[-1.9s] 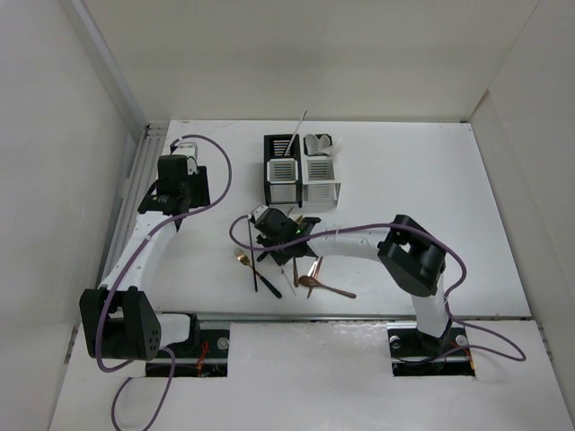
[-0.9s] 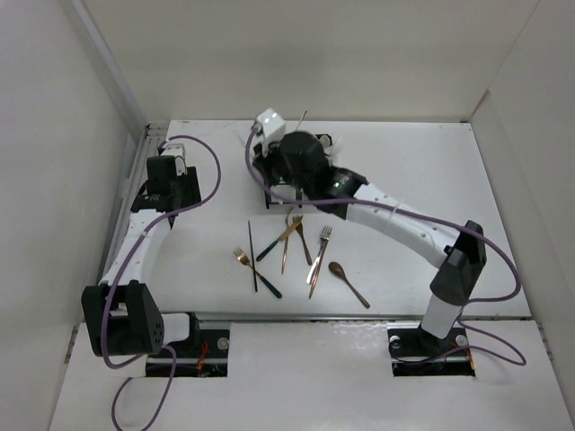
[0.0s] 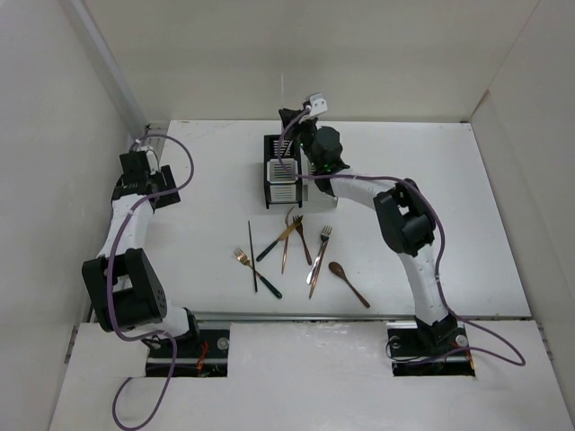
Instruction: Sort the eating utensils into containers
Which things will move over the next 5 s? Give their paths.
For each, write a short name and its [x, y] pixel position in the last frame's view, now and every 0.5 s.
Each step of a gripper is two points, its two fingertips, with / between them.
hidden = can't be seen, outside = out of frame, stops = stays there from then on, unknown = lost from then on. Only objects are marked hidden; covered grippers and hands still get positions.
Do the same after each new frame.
white chopstick: [284, 112] [287, 135] stops
black chopstick: [252, 256] [252, 256] [252, 256] [252, 256] [252, 256] [250, 259] [249, 257] [254, 235] [266, 182] [285, 104] [281, 101]
robot's left gripper: [153, 203]/[174, 198] [177, 199]/[201, 197] [238, 215]/[258, 223] [249, 244]/[260, 251] [246, 250]/[255, 256] [252, 255]/[256, 258] [253, 255]/[255, 256] [258, 230]/[259, 231] [268, 192]/[269, 193] [284, 105]/[286, 107] [280, 98]/[282, 99]
robot's right gripper: [280, 110]/[280, 110] [281, 136]/[299, 131] [303, 114]/[328, 111] [323, 165]/[349, 163] [343, 175]/[369, 176] [353, 176]/[379, 178] [361, 176]/[388, 179] [363, 176]/[390, 180] [363, 166]/[392, 170] [361, 137]/[389, 140] [362, 125]/[391, 126]

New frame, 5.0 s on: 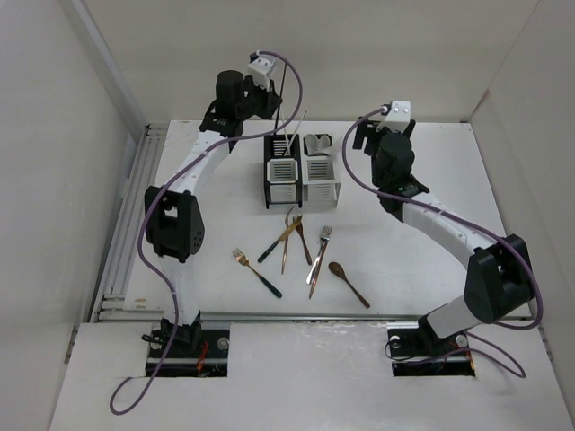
black chopstick: [280, 101] [283, 123] [290, 133] stops
brown wooden spoon: [349, 284] [349, 284] [349, 284] [349, 284] [349, 284] [347, 284] [343, 280] [355, 257] [323, 136] [315, 109] [310, 121]
robot's left gripper: [281, 99]/[282, 99] [282, 125]/[284, 126] [271, 129]/[287, 136] [205, 127]/[227, 130] [188, 172]/[210, 170] [180, 167]/[202, 164] [181, 169]/[203, 166] [177, 169]/[199, 166] [173, 172]/[195, 167] [162, 172]/[182, 166] [162, 176]/[182, 169]
robot's right gripper: [363, 124]/[391, 125] [364, 124]/[393, 125] [357, 132]/[391, 129] [335, 195]/[363, 186] [336, 277]/[359, 269] [336, 277]/[340, 275] [345, 276]/[345, 276] [355, 252]/[355, 252] [321, 122]/[321, 122] [313, 96]/[313, 96] [308, 112]/[308, 112]

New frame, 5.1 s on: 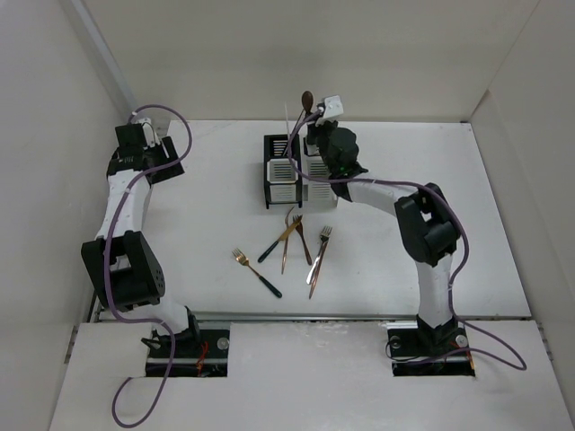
brown wooden spoon: [310, 122] [313, 135] [313, 143] hidden [313, 148] stops
gold knife with dark green handle: [279, 242] [279, 242] [279, 242] [279, 242] [279, 242] [279, 242] [279, 242] [283, 240] [283, 223] [293, 174] [295, 161]
robot's left gripper: [162, 176]/[182, 170] [161, 176]/[181, 170] [162, 176]/[182, 169] [157, 169]/[178, 162] [192, 179]/[207, 178] [259, 227]/[271, 243] [273, 243]/[279, 254] [278, 245]/[280, 247] [274, 235]/[276, 237] [293, 161]/[295, 163] [289, 141]/[291, 143]
robot's right gripper: [308, 113]/[308, 113] [312, 127]/[314, 126] [306, 118]/[330, 114] [290, 136]/[313, 126] [317, 232]/[328, 228] [329, 231]/[343, 228] [342, 236]/[357, 233] [347, 232]/[363, 230] [355, 232]/[371, 231] [349, 219]/[364, 217] [349, 197]/[364, 196]

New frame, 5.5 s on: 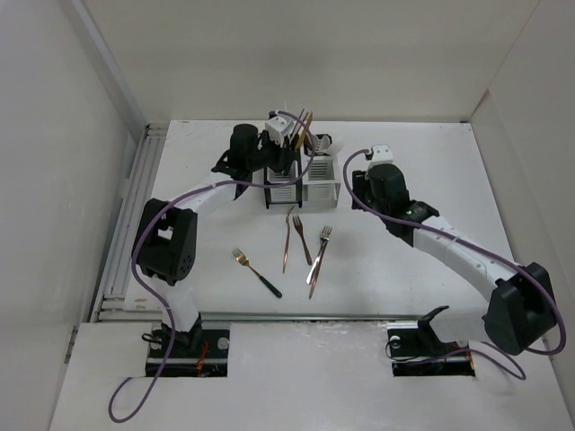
gold knife with dark green handle: [296, 148] [296, 154] [294, 160] [292, 166] stops
gold fork with dark green handle: [258, 273] [258, 273] [258, 273] [258, 273] [258, 273] [257, 273] [261, 258] [291, 194] [315, 139] [313, 150] [313, 160]
robot's left gripper: [295, 153]/[297, 155] [292, 159]/[298, 164] [280, 156]/[292, 162] [223, 147]/[238, 150] [177, 174]/[195, 172] [166, 176]/[185, 172] [167, 176]/[185, 172] [154, 178]/[172, 173] [153, 177]/[170, 172] [153, 173]/[170, 167] [156, 172]/[172, 167]
robot's right gripper: [353, 192]/[367, 190] [355, 191]/[378, 188] [342, 207]/[358, 203] [309, 246]/[324, 237] [259, 283]/[270, 262] [265, 281]/[267, 276] [264, 274]/[265, 273] [284, 171]/[285, 170] [318, 146]/[319, 145] [313, 159]/[314, 158] [310, 164]/[327, 154]

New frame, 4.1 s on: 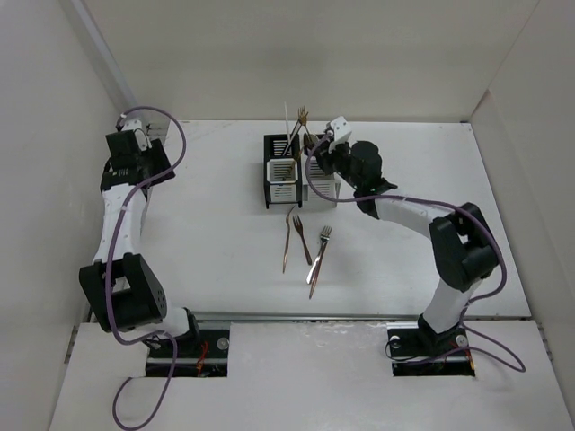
gold fork with dark green handle: [313, 142] [313, 152] [313, 161] [313, 168] [313, 168] [313, 168] [313, 168] hidden [313, 168] stops
slim copper fork: [287, 239] [287, 239] [287, 239] [288, 239] [288, 239] [288, 239] [290, 226] [308, 173] [332, 122] [323, 137] [314, 152]
brown wooden fork: [303, 240] [303, 240] [303, 240] [303, 241] [303, 247] [304, 253] stops
robot's left gripper: [153, 176]/[170, 170] [153, 173]/[170, 168] [163, 170]/[180, 167] [262, 211]/[279, 224] [280, 238]/[294, 250] [291, 239]/[292, 241] [286, 242]/[288, 243] [317, 165]/[318, 167] [335, 125]/[337, 126] [324, 137]/[326, 138] [308, 150]/[330, 158]
robot's right gripper: [313, 148]/[314, 148] [315, 159]/[316, 159] [311, 162]/[330, 151] [335, 183]/[359, 178] [351, 205]/[375, 204] [361, 204]/[386, 203] [368, 203]/[394, 203] [365, 180]/[395, 178] [370, 161]/[400, 159] [386, 144]/[418, 141] [383, 148]/[415, 143]

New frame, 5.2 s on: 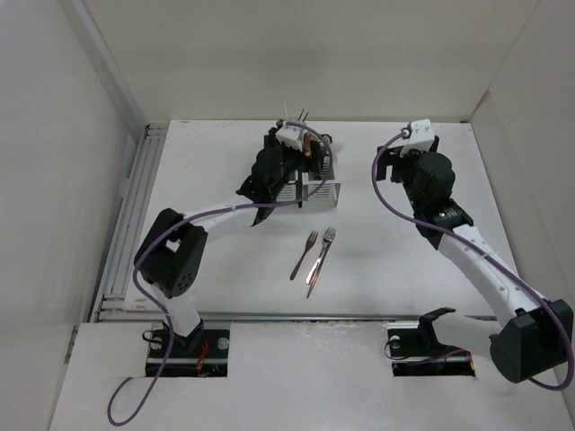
brown wooden fork: [304, 255] [304, 255] [304, 255] [301, 255] [294, 251] [278, 229] [317, 129] [314, 145] [312, 158] [311, 161] [310, 164]
robot's left gripper: [299, 137]/[325, 146] [222, 130]/[257, 133] [197, 182]/[230, 181] [197, 190]/[230, 189] [193, 190]/[227, 188] [185, 188]/[219, 184] [177, 175]/[210, 170] [187, 159]/[219, 156] [187, 155]/[219, 152] [182, 156]/[215, 154] [192, 171]/[225, 171]
robot's right gripper: [378, 154]/[409, 147] [307, 204]/[333, 196] [293, 250]/[314, 243] [294, 259]/[307, 256] [294, 253]/[294, 253] [279, 229]/[279, 229] [317, 130]/[317, 130] [314, 147]/[314, 147] [306, 157]/[318, 149] [302, 174]/[317, 168] [322, 249]/[331, 247]

